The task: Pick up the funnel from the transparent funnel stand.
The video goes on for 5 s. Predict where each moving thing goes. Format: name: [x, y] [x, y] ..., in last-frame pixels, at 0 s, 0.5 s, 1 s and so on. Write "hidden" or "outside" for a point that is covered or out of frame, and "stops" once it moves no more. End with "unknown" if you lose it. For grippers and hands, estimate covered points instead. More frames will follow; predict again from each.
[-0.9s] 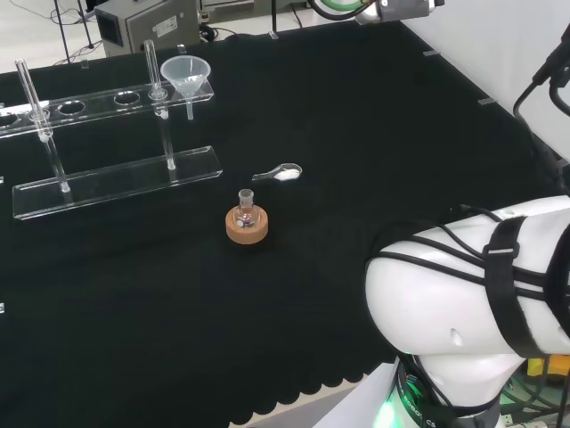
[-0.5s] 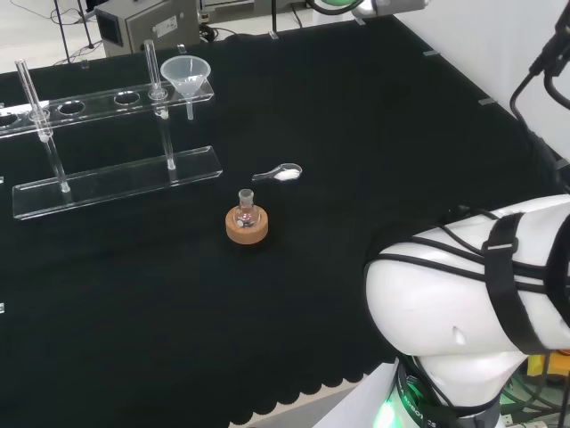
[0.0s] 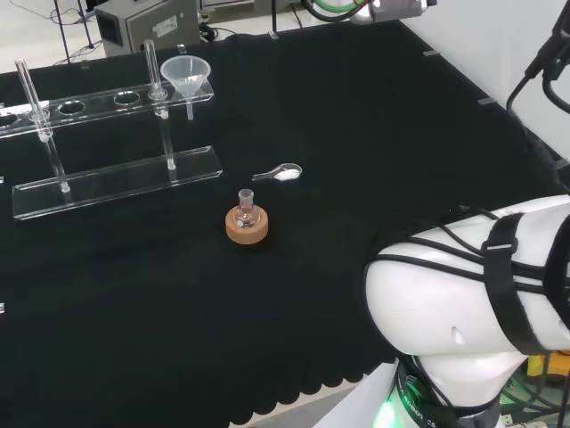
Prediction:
robot's hand: outside outside outside outside [172, 10] [166, 25] [160, 36] [159, 49] [156, 54] [157, 60] [160, 64]

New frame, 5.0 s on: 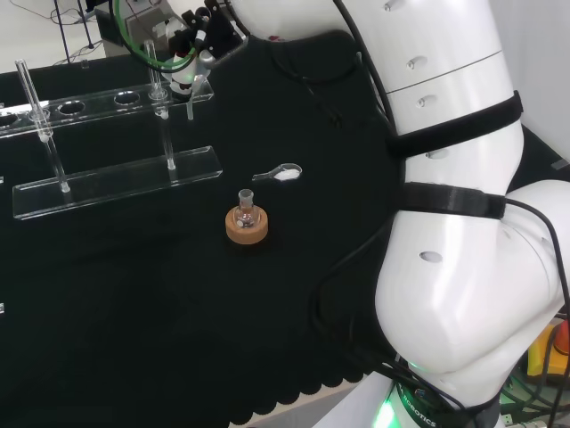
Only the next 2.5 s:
translucent plastic funnel: [186, 81] [186, 81] [187, 80] [184, 54] [187, 30] [193, 14]
robot's hand: [160, 64] [172, 61] [174, 62] [172, 38] [175, 3] outside

